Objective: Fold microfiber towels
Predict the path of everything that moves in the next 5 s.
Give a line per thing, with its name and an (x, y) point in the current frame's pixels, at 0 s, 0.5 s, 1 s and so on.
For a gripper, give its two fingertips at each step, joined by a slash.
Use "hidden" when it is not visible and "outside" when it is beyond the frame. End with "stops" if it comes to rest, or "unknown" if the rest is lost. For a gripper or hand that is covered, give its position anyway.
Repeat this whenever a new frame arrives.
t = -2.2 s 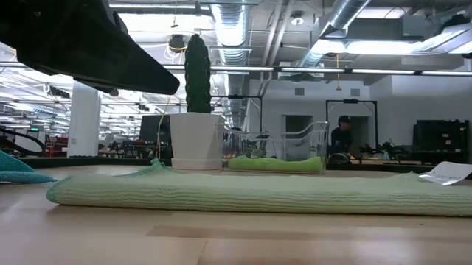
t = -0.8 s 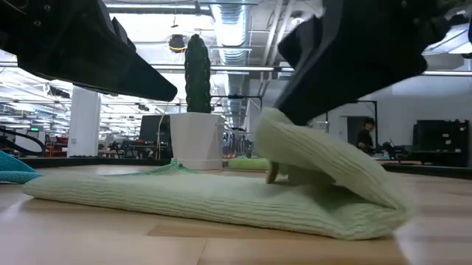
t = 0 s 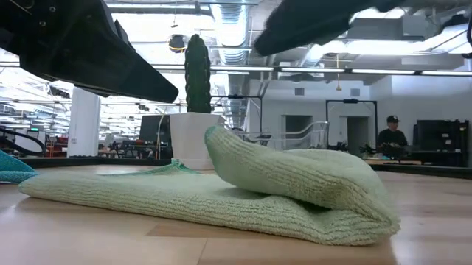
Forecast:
light green microfiber towel: (235, 195) (235, 195) (235, 196) (235, 197) (235, 197) (236, 198) (237, 199) (237, 202) (245, 209) (249, 208) (249, 208)
robot's left gripper: (175, 96)/(175, 96) (209, 94)/(209, 94) (203, 138)/(203, 138) (205, 138)/(205, 138) (206, 138)/(206, 138) (211, 140)/(211, 140) (212, 141)/(212, 141) (213, 141)/(213, 141) (213, 140)/(213, 140) (220, 132)/(220, 132) (266, 48)/(266, 48)
robot's right gripper: (274, 31)/(260, 52) (246, 86)/(248, 95) (224, 152)/(225, 153) (217, 115)/(223, 121) (228, 145)/(233, 145) (258, 177)/(254, 176) (230, 129)/(233, 128) (254, 186)/(253, 181) (281, 230)/(274, 219) (306, 187)/(287, 178) (439, 204)/(408, 191)

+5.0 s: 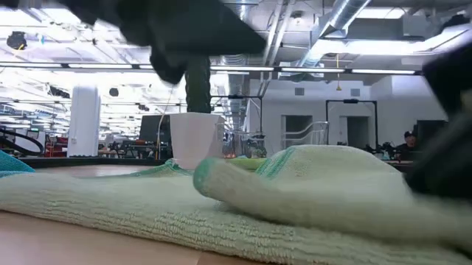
robot's left gripper: (266, 48)/(266, 48) (351, 67)/(351, 67) (303, 193)/(303, 193) (284, 247)/(284, 247) (283, 248)/(283, 248) (283, 248)/(283, 248) (283, 248)/(283, 248) (284, 248)/(284, 248) (286, 246)/(286, 246) (292, 233)/(292, 233) (301, 224)/(301, 224)
robot's right gripper: (439, 204)/(408, 191) outside outside (337, 71)/(336, 70) (324, 192)/(325, 186) (298, 143)/(301, 142) (282, 116)/(285, 118) (276, 168)/(278, 167) (323, 173)/(324, 173) (318, 62)/(317, 63) (331, 228)/(330, 227)

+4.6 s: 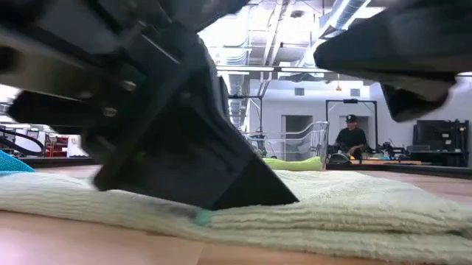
robot's left gripper: (296, 225)/(296, 225) (304, 219)/(304, 219) (229, 68)/(229, 68) (106, 192)/(106, 192) (116, 99)/(116, 99) (53, 137)/(53, 137) (61, 138)/(49, 143) (40, 211)/(26, 218) (26, 128)/outside (21, 227)/outside outside
robot's right gripper: (320, 54)/(318, 58) (328, 236)/(326, 234) (329, 241)/(326, 237) (236, 150)/(238, 150) (216, 92)/(219, 95) (224, 228)/(226, 225) (224, 226)/(226, 224) (224, 229)/(226, 226) (224, 227)/(225, 224) (224, 229)/(226, 228) (197, 170)/(199, 170)

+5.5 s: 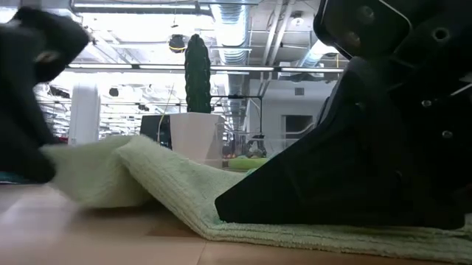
light green microfiber towel: (258, 200) (280, 184) (299, 184) (305, 181) (311, 178) (317, 182) (323, 189) (330, 185) (339, 179) (342, 188) (342, 181)
robot's left gripper: (63, 175)/(57, 179) (211, 65)/(209, 66) (283, 36)/(283, 36) (278, 42)/(278, 42) (301, 34)/(300, 34) (361, 7)/(360, 6) (367, 104)/(367, 104) (383, 89)/(383, 89) (423, 53)/(425, 52) (461, 88)/outside (308, 43)/(293, 34)
robot's right gripper: (240, 259)/(241, 257) outside (245, 250)/(246, 243) (351, 103)/(348, 104) (290, 220)/(291, 218) (292, 222)/(293, 220) (297, 218)/(298, 214) (419, 91)/(404, 98) (440, 228)/(424, 220) (434, 227)/(418, 220) (434, 228)/(418, 220)

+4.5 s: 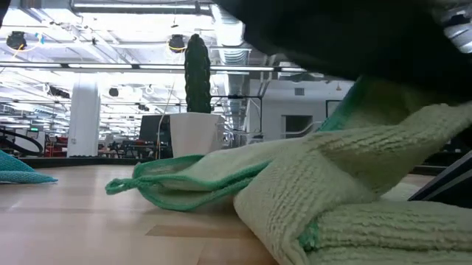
light green microfiber towel: (342, 188) (342, 181) (342, 181) (341, 181) (341, 181) (341, 181) (341, 181) (342, 181) (357, 186) (363, 187) (368, 188)
robot's left gripper: (461, 88)/outside (308, 43)/(293, 34) (156, 162)/(109, 183) (163, 84)/(164, 81) (160, 142)/(166, 136) (163, 153)/(171, 150) (158, 177)/(165, 173) (152, 199)/(154, 198) (249, 116)/(250, 115) (301, 95)/(302, 94) (324, 116)/(339, 105)
robot's right gripper: (434, 227)/(418, 220) (434, 228)/(418, 220) (434, 228)/(418, 221) (422, 227)/(408, 220) (424, 233)/(410, 225) (426, 235)/(411, 227) (427, 236)/(412, 228) (428, 237)/(413, 228) (428, 237)/(413, 228) (428, 237)/(413, 228) (428, 241)/(412, 232)

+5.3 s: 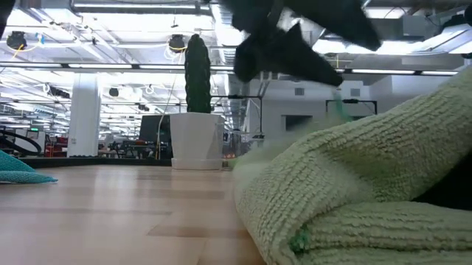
light green microfiber towel: (370, 188) (373, 191) (376, 194) (377, 199) (378, 203) (381, 205) (389, 204) (393, 204) (393, 204) (397, 206) (400, 208)
robot's left gripper: (343, 82)/(378, 51) (314, 50)/(347, 6) (278, 65)/(303, 37) (275, 60)/(301, 37) (301, 83)/(334, 80) (292, 137)/(319, 144) (335, 179)/(360, 195) (338, 187)/(346, 197) (357, 63)/(367, 51) (351, 214)/(353, 215) (351, 205)/(353, 206)
robot's right gripper: (428, 242)/(412, 233) outside outside outside outside outside (444, 103)/(418, 112) outside outside outside outside

